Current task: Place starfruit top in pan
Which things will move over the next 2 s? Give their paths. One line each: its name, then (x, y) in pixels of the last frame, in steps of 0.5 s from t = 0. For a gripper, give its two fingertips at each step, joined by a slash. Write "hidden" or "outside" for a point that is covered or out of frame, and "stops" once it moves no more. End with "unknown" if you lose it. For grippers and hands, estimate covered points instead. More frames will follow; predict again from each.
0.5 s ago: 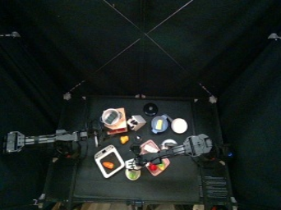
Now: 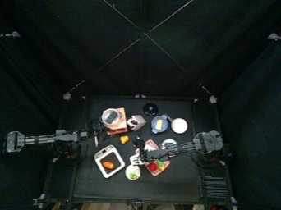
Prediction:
white slotted spatula: (139, 159) (160, 141) (177, 128) (181, 124) (180, 125)
robot's right gripper: (130, 163)/(138, 161) (147, 142)/(154, 141) (167, 128)/(174, 129) (171, 123)/(178, 125) (170, 124)/(178, 126)

